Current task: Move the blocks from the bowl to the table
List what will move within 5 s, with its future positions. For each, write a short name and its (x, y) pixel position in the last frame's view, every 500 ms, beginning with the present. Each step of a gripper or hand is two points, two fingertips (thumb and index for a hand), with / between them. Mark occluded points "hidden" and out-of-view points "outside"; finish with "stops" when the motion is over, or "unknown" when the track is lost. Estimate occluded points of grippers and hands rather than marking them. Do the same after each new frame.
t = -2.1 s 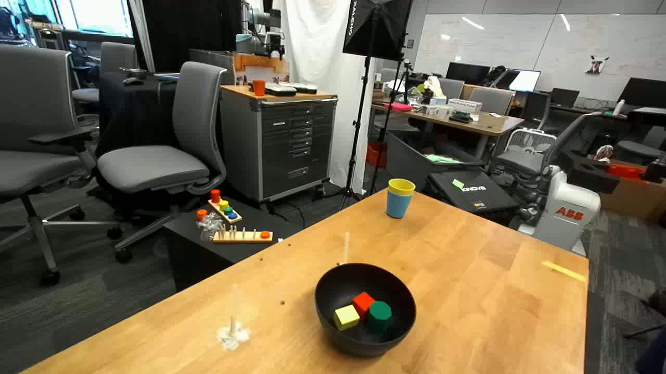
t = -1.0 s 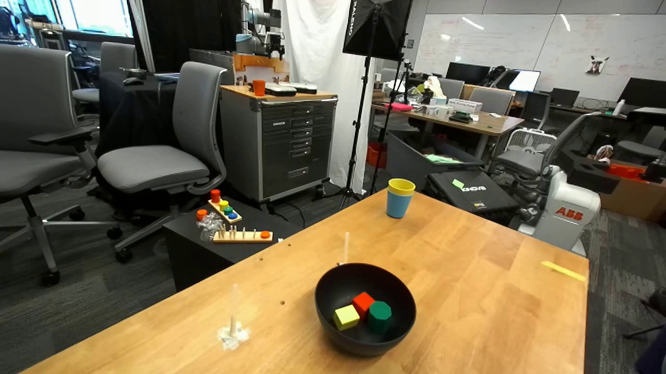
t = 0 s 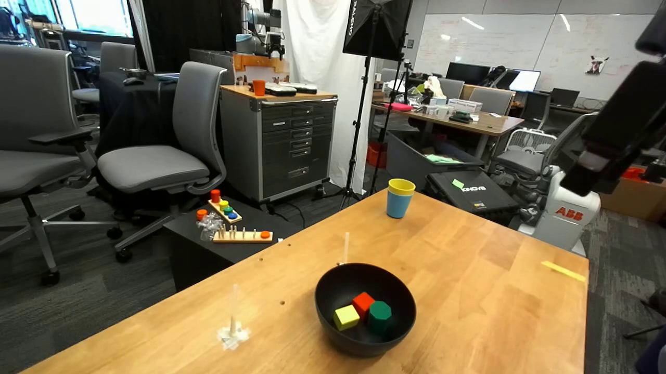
operator's hand: outside outside outside (659, 230)/(648, 251) (656, 246)/(639, 267) (658, 273)/(628, 277) (643, 281)/(614, 286) (624, 281)/(597, 285) (610, 283)/(589, 285) (613, 286)/(590, 289) (617, 289)/(592, 293)
gripper: (600, 176)/(572, 189) (515, 184)/(473, 191) (458, 195)/(412, 201) (421, 210)/(372, 216) (412, 231)/(364, 239) (406, 260)/(359, 271) (401, 273)/(356, 285) (388, 287)/(342, 301) (371, 294)/(326, 308) (356, 302)/(324, 311) (351, 305)/(319, 314)

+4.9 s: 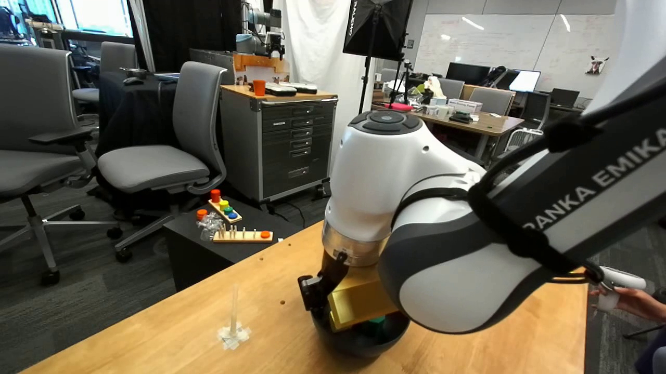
yellow block: (342, 320) (334, 323) (339, 321) (333, 324) (335, 324) (340, 324) (340, 324) (340, 318) (344, 294) (350, 262) (394, 220)
green cylinder block: (375, 321) (365, 324) (363, 326) stops
operator's hand: (615, 289)/(590, 293) (624, 292)/(600, 296) (620, 292)/(596, 296) (622, 298)/(599, 302) (621, 300)/(598, 304) (622, 300)/(599, 305) (627, 292)/(604, 298) (644, 274)/(620, 280) outside outside outside
gripper: (349, 305)/(321, 313) (360, 305)/(315, 319) (354, 308)/(324, 317) (357, 310)/(315, 324) (349, 313)/(318, 323) (345, 318)/(326, 324) (345, 318)/(326, 324) (345, 315)/(326, 321) (343, 291)/(323, 296) (352, 255)/(331, 259) (399, 209)/(379, 211)

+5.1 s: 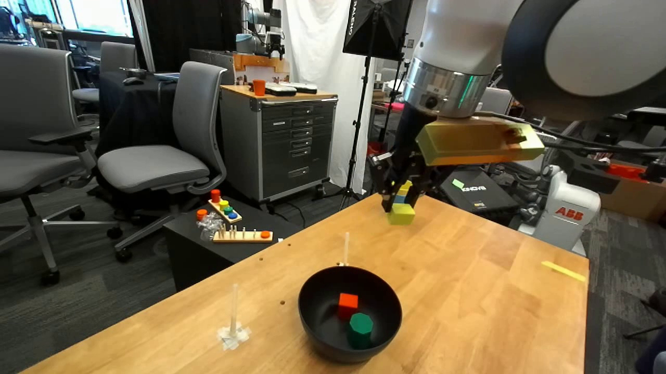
yellow block: (401, 214) (440, 228) (461, 255) (474, 281) (477, 306) (475, 312) stops
gripper: (406, 206)/(386, 208) (446, 218)/(428, 220) (465, 246)/(447, 250) (475, 268)/(460, 274) (480, 298)/(464, 303) (477, 300)/(459, 306) (480, 290)/(442, 303) (470, 266)/(431, 281) (460, 247)/(420, 268) (447, 261)/(406, 288) (431, 283)/(387, 308)

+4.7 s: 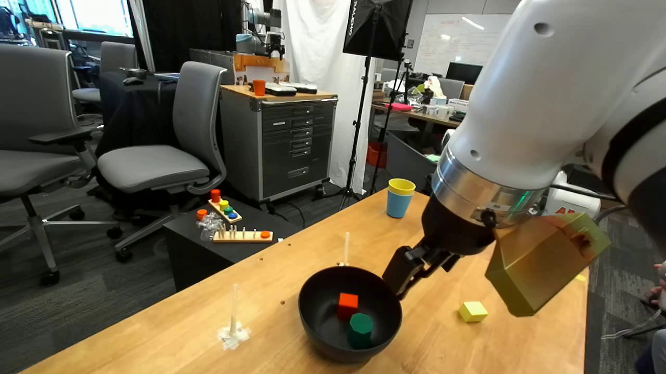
green cylinder block: (360, 330) (360, 330) (360, 330) (360, 330) (360, 330) (361, 330) (361, 329) (360, 328) (351, 326) (339, 294) (358, 246)
operator's hand: (663, 264)/(655, 268) outside outside (626, 284)/(601, 291) (628, 290)/(604, 296) (626, 295)/(604, 301) (627, 295)/(604, 300) (629, 289)/(605, 294) (640, 272)/(615, 276) outside outside
gripper: (441, 266)/(399, 292) (425, 291)/(382, 316) (388, 282)/(344, 304) (377, 296)/(334, 319) (379, 311)/(338, 337) (383, 313)/(343, 339) (384, 320)/(354, 340) (374, 326)/(357, 337) (362, 324)/(344, 336) (350, 296)/(331, 306) (369, 251)/(350, 259)

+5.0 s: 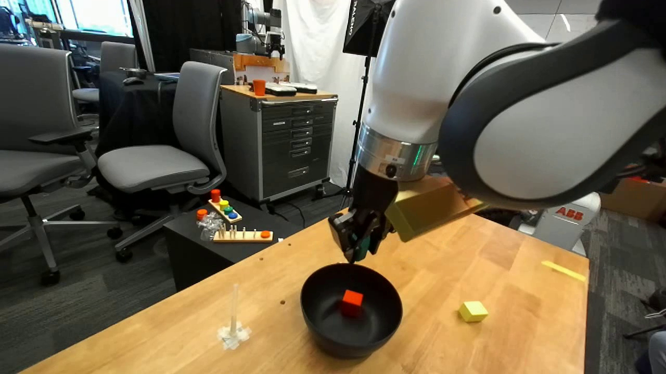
green cylinder block: (358, 246) (405, 238) (442, 265) (454, 296) (463, 325) (465, 342) stops
operator's hand: outside outside outside outside outside outside outside outside outside (659, 260)/(643, 270) (626, 258)/(603, 265)
gripper: (369, 251)/(350, 259) (414, 236)/(396, 242) (453, 267)/(436, 275) (465, 295)/(448, 304) (476, 325)/(460, 335) (478, 343)/(461, 352) (477, 348)/(458, 358) (477, 328)/(440, 346) (477, 287)/(440, 310) (437, 263)/(400, 290) (394, 254)/(362, 286)

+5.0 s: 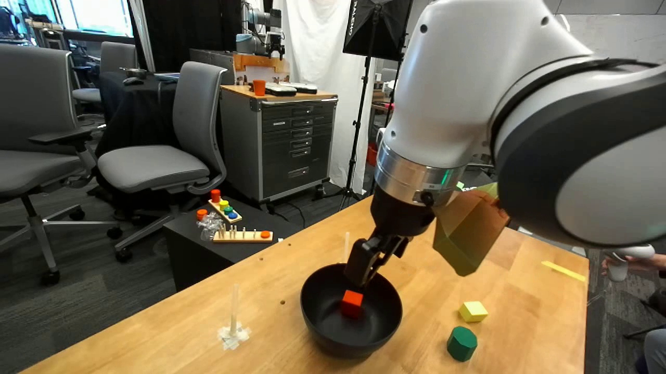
red block: (352, 303) (352, 303) (352, 303) (352, 303) (352, 303) (352, 303) hidden (346, 302) (340, 278) (334, 255) (343, 229)
operator's hand: (626, 258)/(603, 265) (611, 262)/(586, 252) (611, 267)/(587, 257) (612, 273)/(588, 262) (612, 278)/(590, 269) (609, 282)/(589, 283) (608, 283)/(588, 286) (611, 283)/(589, 288) outside outside outside
gripper: (394, 254)/(362, 286) (375, 269)/(347, 301) (361, 276)/(336, 308) (364, 280)/(340, 312) (367, 285)/(344, 317) (369, 293)/(347, 325) (363, 309)/(353, 323) (359, 312)/(351, 324) (349, 301)/(341, 313) (340, 272)/(331, 283) (355, 231)/(346, 240)

